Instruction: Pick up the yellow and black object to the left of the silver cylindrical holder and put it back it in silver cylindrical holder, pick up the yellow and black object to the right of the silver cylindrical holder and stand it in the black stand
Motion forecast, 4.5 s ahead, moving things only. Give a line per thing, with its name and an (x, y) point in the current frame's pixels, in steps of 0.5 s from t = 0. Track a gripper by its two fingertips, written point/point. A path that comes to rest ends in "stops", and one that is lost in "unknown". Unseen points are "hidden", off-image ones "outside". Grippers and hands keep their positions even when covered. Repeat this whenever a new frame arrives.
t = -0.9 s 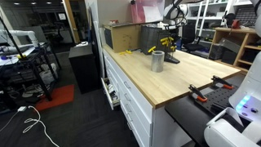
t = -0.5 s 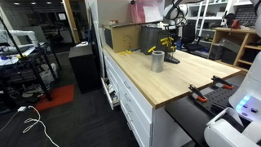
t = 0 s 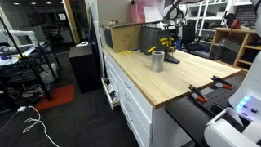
gripper: (174, 47)/(173, 47) (174, 48)/(173, 48) (174, 49)/(173, 49) (179, 47)/(173, 47) (185, 41)/(177, 40) (189, 35)/(180, 35) (192, 29)/(181, 29) (185, 28)/(174, 29) (183, 26)/(173, 29) (187, 21)/(178, 23)

